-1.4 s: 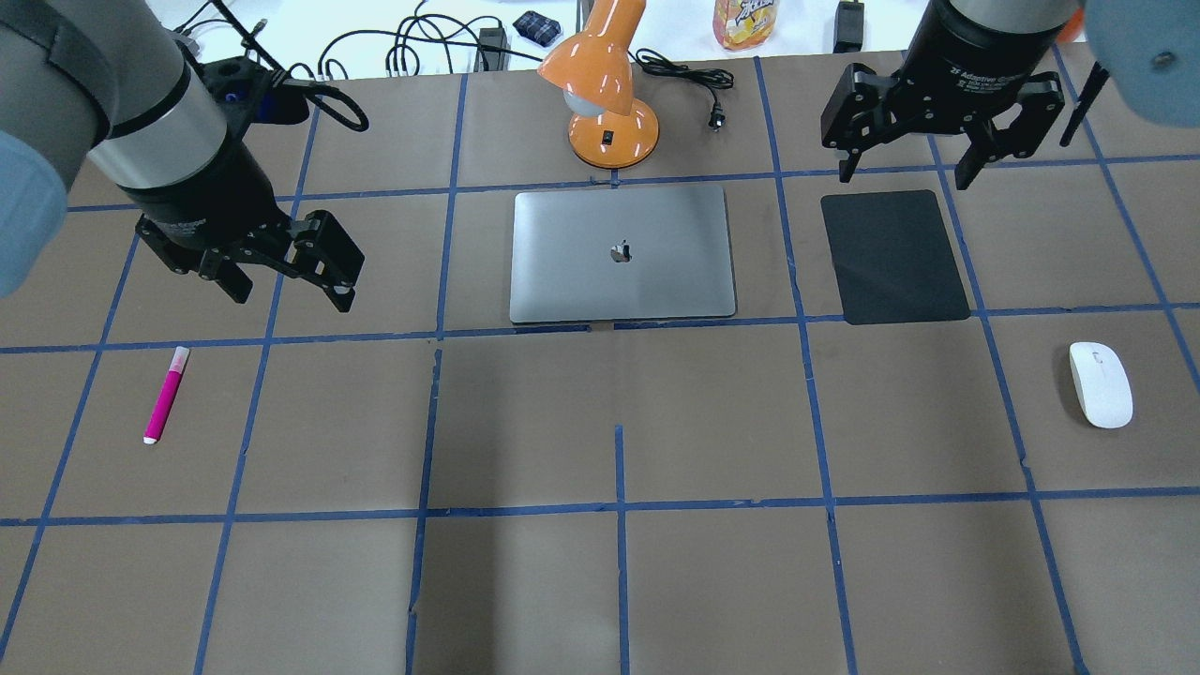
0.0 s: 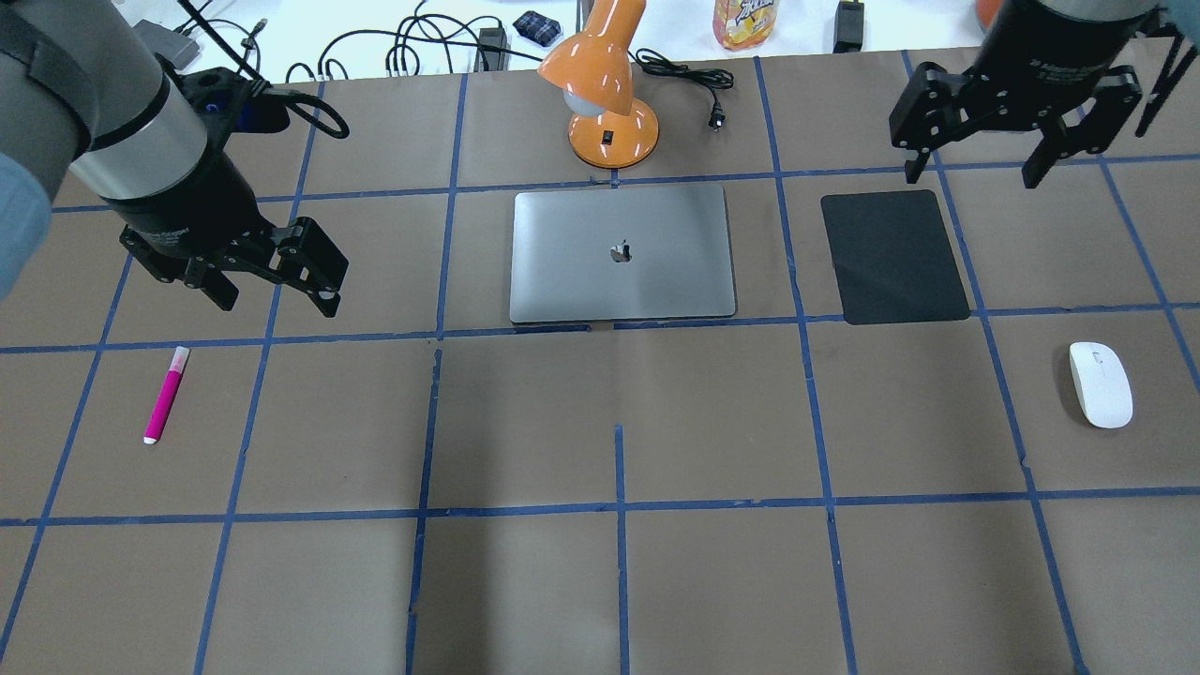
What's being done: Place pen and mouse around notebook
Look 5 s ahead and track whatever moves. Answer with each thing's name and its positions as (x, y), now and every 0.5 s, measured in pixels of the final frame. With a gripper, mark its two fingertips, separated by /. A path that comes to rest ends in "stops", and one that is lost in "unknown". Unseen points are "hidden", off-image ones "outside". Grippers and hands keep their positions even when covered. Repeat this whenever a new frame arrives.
pink pen: (165, 394) (165, 394) (165, 394) (165, 394) (165, 394) (165, 394) (165, 394) (163, 393) (157, 389) (167, 335) (251, 305)
white computer mouse: (1101, 384) (1101, 384) (1101, 384) (1101, 384) (1101, 384) (1101, 384) (1104, 380) (1095, 348) (1028, 257) (916, 225) (899, 236)
robot's left gripper: (239, 303)/(333, 309) (222, 304)/(316, 311) (126, 330)/(214, 330) (81, 368)/(157, 369) (104, 375)/(169, 378) (127, 379)/(185, 385) (132, 391)/(183, 395) (152, 396)/(173, 397) (154, 392)/(165, 392) (165, 341)/(176, 340) (244, 304)/(256, 299)
robot's right gripper: (914, 176)/(1023, 181) (1035, 200)/(1143, 204) (1110, 269)/outside (1094, 358)/(1170, 360) (1070, 382)/(1141, 382) (1064, 385)/(1134, 386) (1073, 386)/(1121, 386) (1090, 357)/(1138, 357) (1018, 254)/(1065, 250) (894, 228)/(937, 223) (876, 239)/(917, 235)

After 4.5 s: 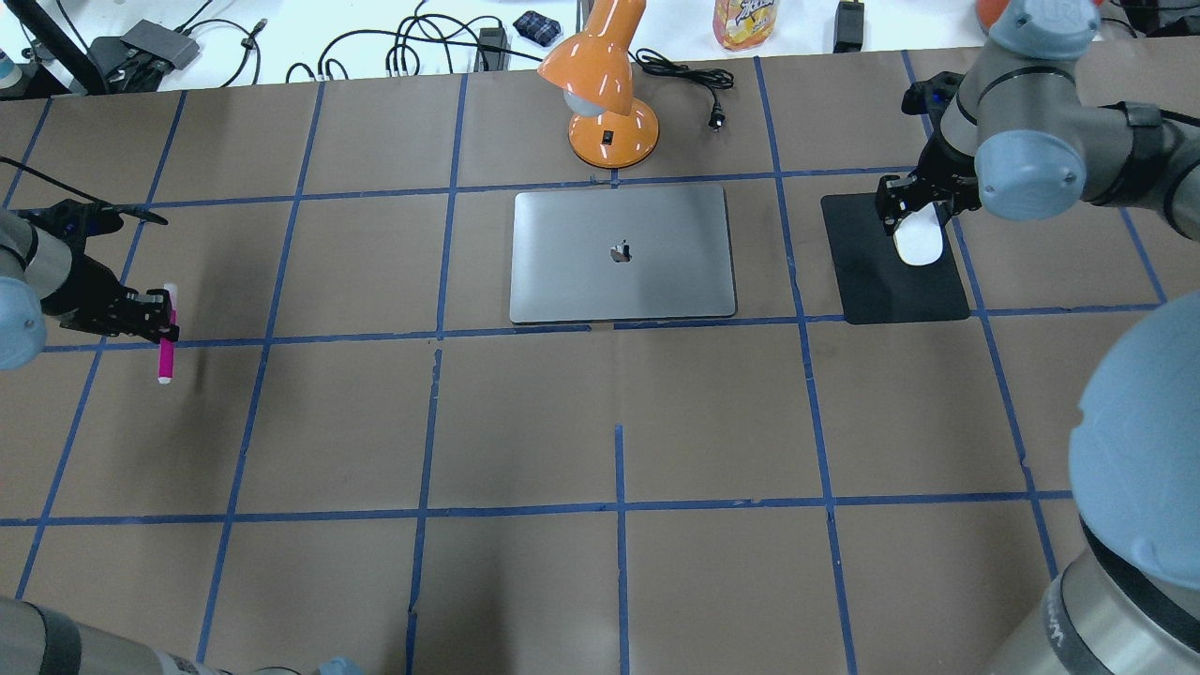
pink pen: (167, 334) (253, 304) (364, 302) (472, 318) (554, 348) (603, 372) (621, 382) stops
white computer mouse: (913, 225) (898, 237) stops
robot's left gripper: (166, 340)/(177, 338) (247, 304)/(258, 299) (370, 302)/(380, 294) (471, 319)/(478, 309) (557, 354)/(561, 343) (611, 379)/(614, 368) (615, 391)/(623, 364) (562, 367)/(604, 313) (491, 336)/(550, 298) (406, 313)/(475, 285) (336, 286)/(419, 272)
robot's right gripper: (893, 228)/(936, 224) (876, 239)/(917, 235) (874, 245)/(916, 241) (877, 232)/(942, 226) (872, 187)/(953, 185) (781, 138)/(882, 134) (784, 156)/(891, 148) (792, 172)/(899, 165) (798, 162)/(902, 157) stops

